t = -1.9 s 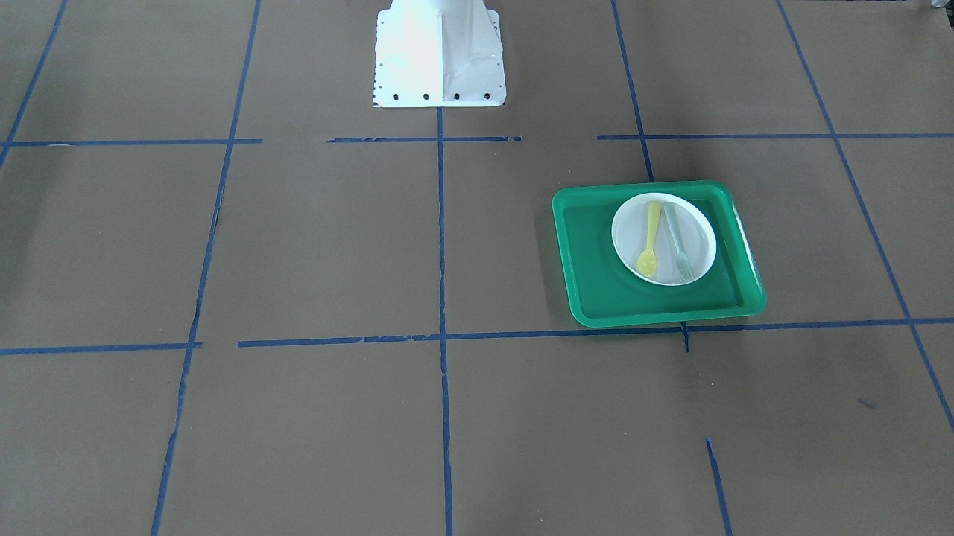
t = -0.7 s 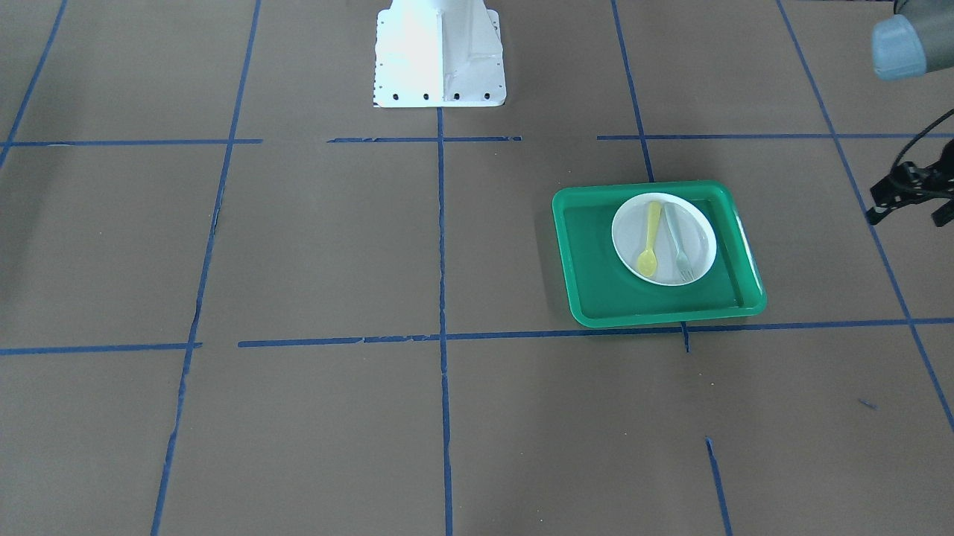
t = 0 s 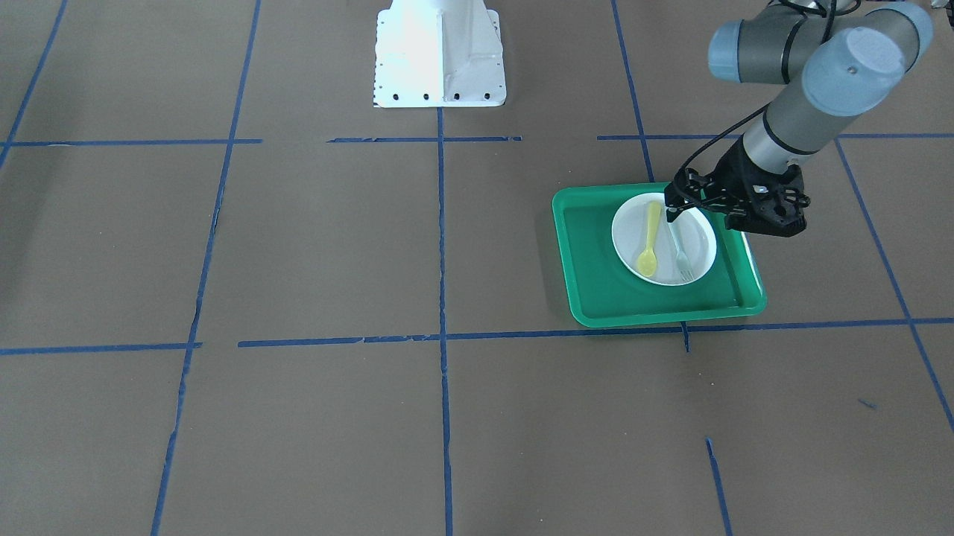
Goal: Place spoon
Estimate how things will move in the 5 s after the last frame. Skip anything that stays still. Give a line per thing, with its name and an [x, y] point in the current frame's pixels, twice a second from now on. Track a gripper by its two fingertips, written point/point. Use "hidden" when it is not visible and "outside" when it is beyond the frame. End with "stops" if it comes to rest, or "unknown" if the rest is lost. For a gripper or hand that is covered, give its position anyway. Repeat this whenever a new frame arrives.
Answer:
yellow plastic spoon: [650, 240] [650, 240] [650, 240] [650, 240] [650, 240] [650, 240] [650, 234] [651, 227] [668, 218] [662, 217] [631, 226]
robot's left gripper: [727, 231]/[671, 223] [693, 249]/[641, 243] [673, 251]/[631, 247] [665, 256]/[628, 252] [664, 256]/[628, 252] [662, 255]/[629, 251] [652, 254]/[639, 253] [649, 245]/[641, 244] [683, 223]/[674, 223] [656, 230]/[647, 230] [612, 240]/[603, 240]

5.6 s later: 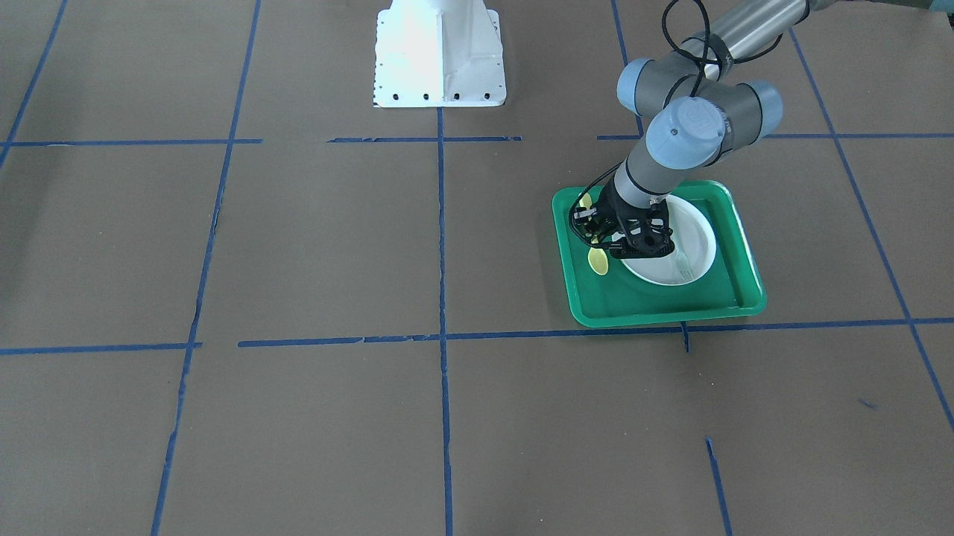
robot's left gripper: [591, 247]/[583, 247] [585, 251]/[578, 251] [587, 252]/[574, 252] [610, 252]/[575, 252] [686, 246]/[627, 239] [870, 262]/[798, 250] outside outside outside stops

